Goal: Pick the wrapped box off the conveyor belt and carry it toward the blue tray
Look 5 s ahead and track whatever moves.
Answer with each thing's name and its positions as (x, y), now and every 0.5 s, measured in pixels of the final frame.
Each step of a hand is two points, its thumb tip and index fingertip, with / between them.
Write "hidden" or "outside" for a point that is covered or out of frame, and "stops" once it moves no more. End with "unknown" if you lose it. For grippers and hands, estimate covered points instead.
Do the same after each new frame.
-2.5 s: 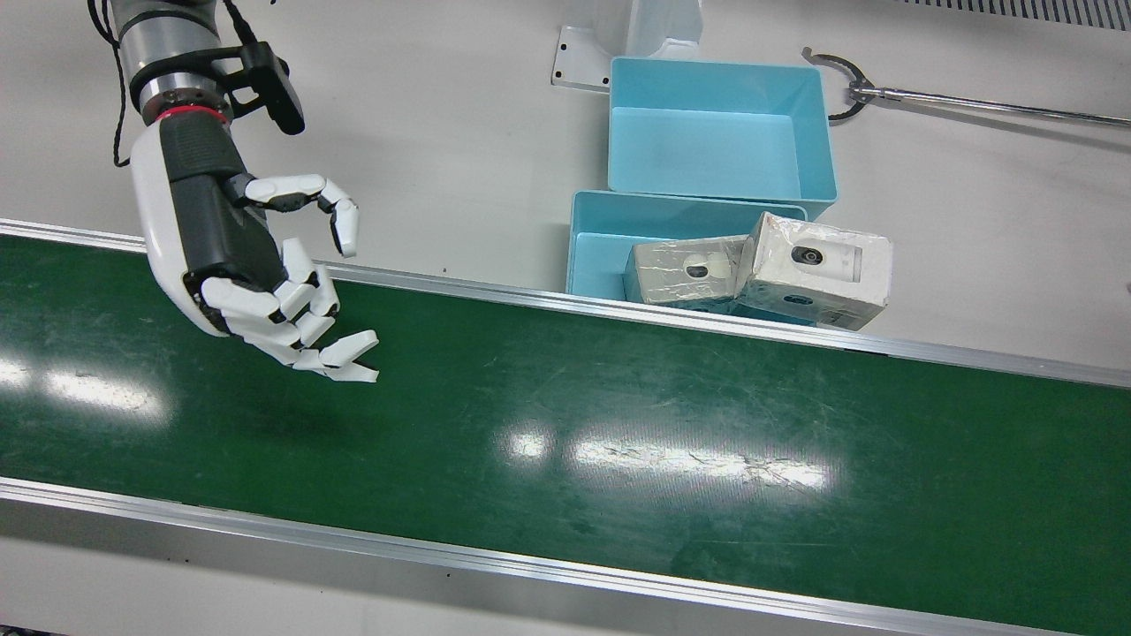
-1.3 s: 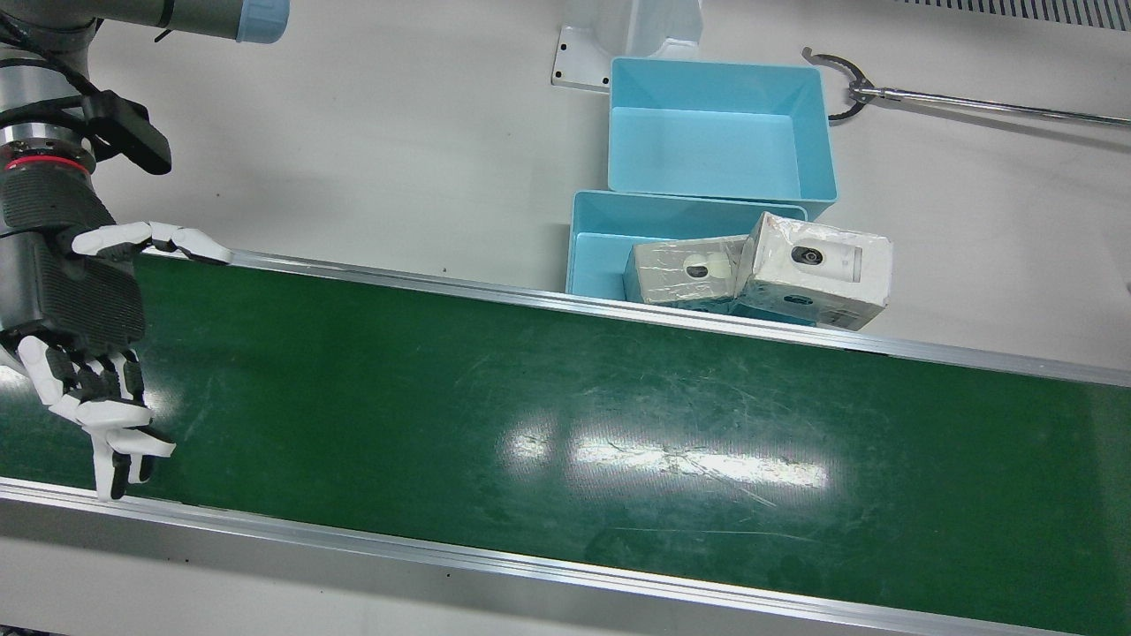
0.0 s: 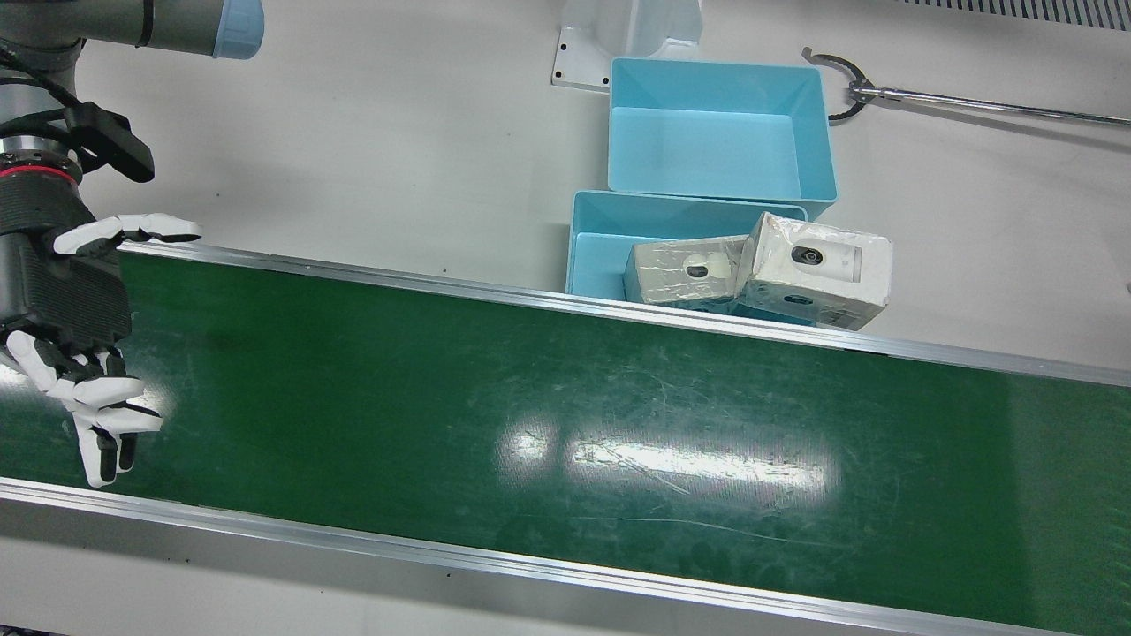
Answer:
plastic-wrapped white box: hidden hidden hidden hidden hidden (1128, 510) (1123, 504) (1118, 498) (1110, 492) (1085, 484) (1051, 479)
five-fingered robot hand: (198, 231)/(143, 385) (193, 234)/(134, 389) (187, 236)/(126, 393) (182, 238)/(117, 397) (176, 245)/(112, 403) (172, 251)/(108, 408) (173, 249)/(107, 408) (174, 247)/(107, 408) (175, 246)/(107, 408) (178, 247)/(111, 408) (202, 266)/(138, 414)

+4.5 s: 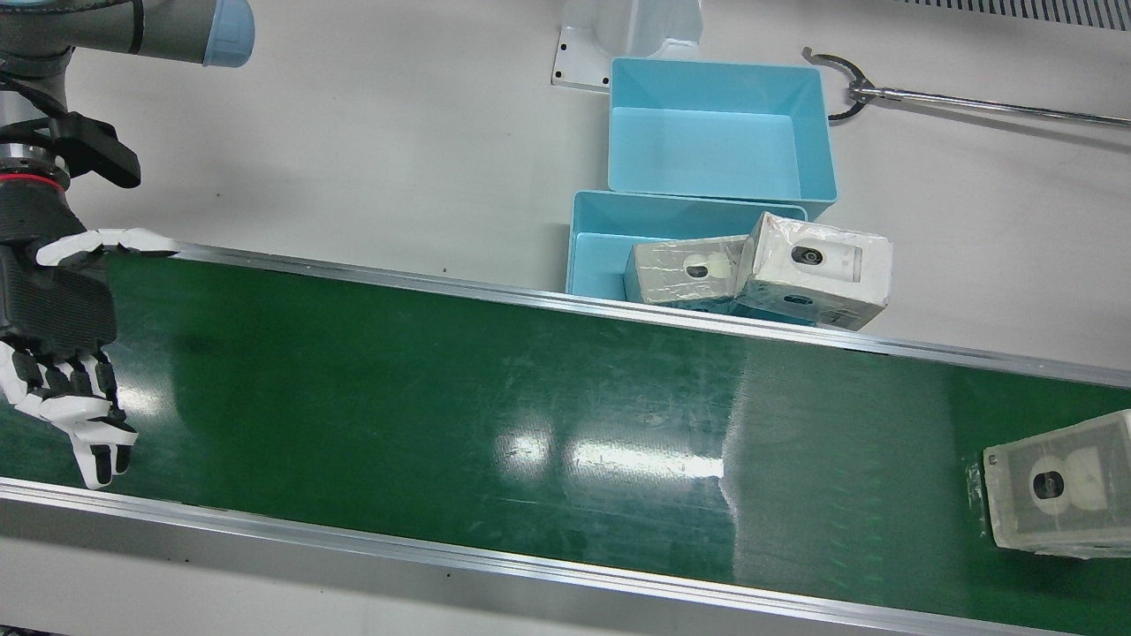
plastic-wrapped white box: (1083, 484) (1049, 478) (1015, 472) (979, 466) (943, 461) (908, 455) (873, 450) (837, 445) (804, 440) (772, 435) (739, 430)
five-fingered robot hand: (178, 247)/(111, 408) (203, 267)/(140, 414) (238, 285)/(179, 420) (320, 297)/(264, 426) (402, 310)/(350, 432) (422, 309)/(371, 434) (423, 303)/(374, 436) (424, 298)/(376, 438) (425, 297)/(376, 441) stops

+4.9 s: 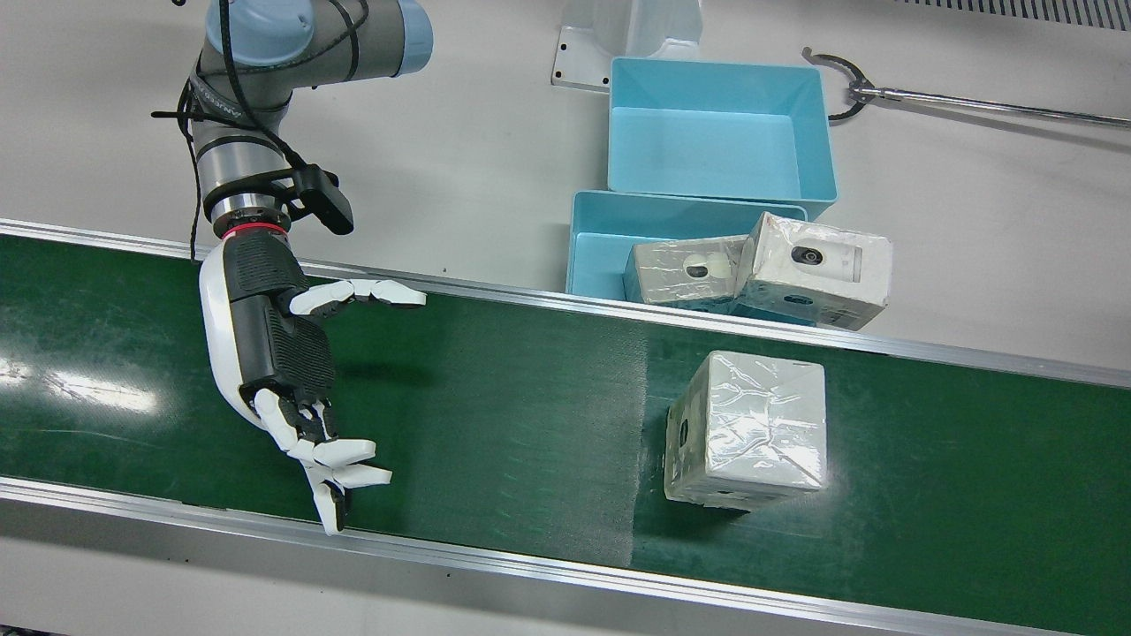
plastic-wrapped white box: (744, 431) (711, 426) (675, 421) (628, 414) (580, 407) (532, 401) (494, 397) (463, 394) (450, 376) (506, 282) (563, 188)
five-fingered robot hand: (426, 299)/(375, 449) (428, 303)/(379, 449) (431, 309)/(384, 449) (438, 316)/(393, 453) (445, 321)/(403, 456) (454, 316)/(413, 454) (453, 317)/(409, 459) (450, 318)/(407, 460) (453, 304)/(417, 440) (492, 214)/(476, 327) (530, 123)/(535, 215)

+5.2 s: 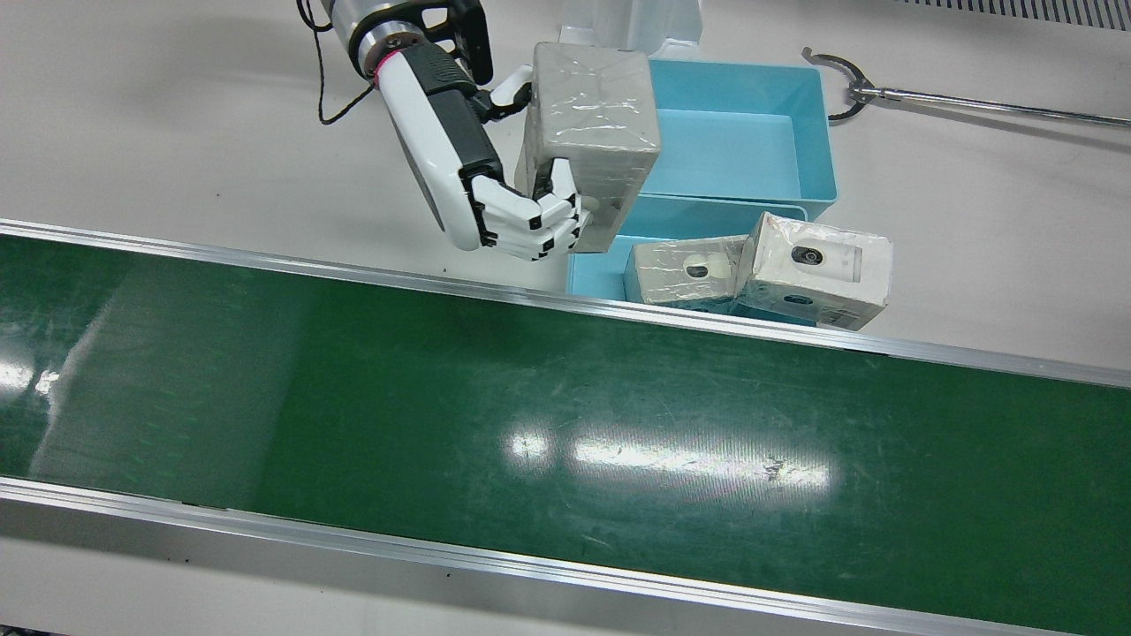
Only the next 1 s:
plastic-wrapped white box: (588, 145) (630, 163) (672, 182)
five-fingered robot hand: (548, 81)/(562, 163) (598, 104)/(618, 192) (648, 128)/(674, 222)

